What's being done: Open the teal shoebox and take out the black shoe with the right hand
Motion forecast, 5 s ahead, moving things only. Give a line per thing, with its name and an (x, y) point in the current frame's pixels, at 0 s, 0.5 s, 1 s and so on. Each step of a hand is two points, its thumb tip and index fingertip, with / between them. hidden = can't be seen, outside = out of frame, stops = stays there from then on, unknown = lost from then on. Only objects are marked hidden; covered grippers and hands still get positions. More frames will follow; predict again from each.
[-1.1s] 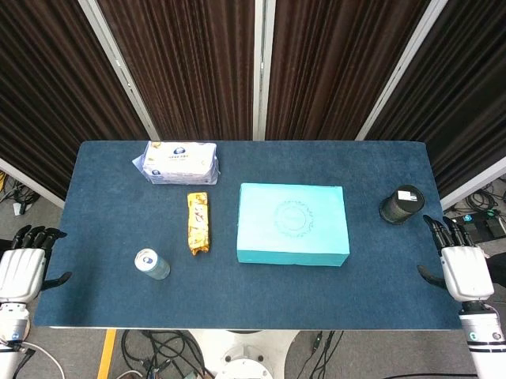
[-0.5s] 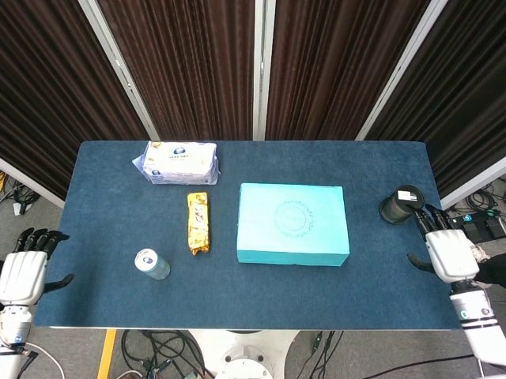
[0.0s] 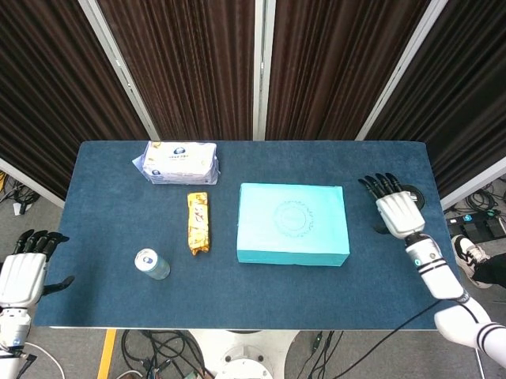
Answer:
teal shoebox: (293, 224) (276, 226) (273, 228) (270, 227) (267, 225) (271, 218) (284, 197) stops
left robot hand: (74, 278)/(69, 238) (73, 280)/(68, 241) (73, 283)/(68, 244) (70, 286)/(64, 247) (71, 287)/(66, 247) (73, 286)/(70, 247) (74, 284)/(71, 245) (73, 285)/(69, 245) (74, 285)/(71, 245) (71, 285)/(67, 246) (68, 286)/(63, 248)
right robot hand: (374, 228)/(359, 180) (335, 243)/(311, 203) (334, 247)/(307, 211) (327, 242)/(300, 214) (325, 241)/(306, 218) (331, 230)/(323, 203) (342, 191)/(359, 173) (343, 175)/(367, 143) (314, 208)/(310, 162) (289, 226)/(266, 187) (270, 222)/(254, 194)

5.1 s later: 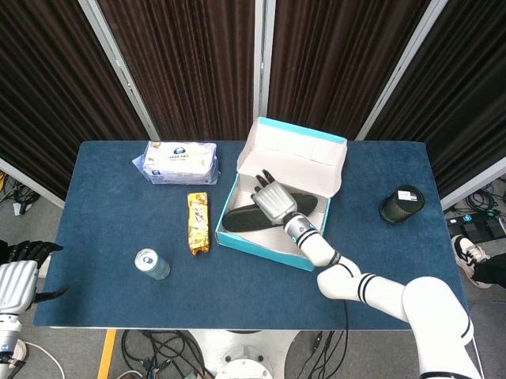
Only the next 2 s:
teal shoebox: (282, 193) (278, 181) stops
black shoe: (270, 212) (271, 197) (261, 206) (247, 264) (243, 284)
right robot hand: (266, 221)/(252, 196) (271, 210)/(257, 186) (269, 219)/(255, 187) (262, 270)/(245, 233) (259, 286)/(230, 255)

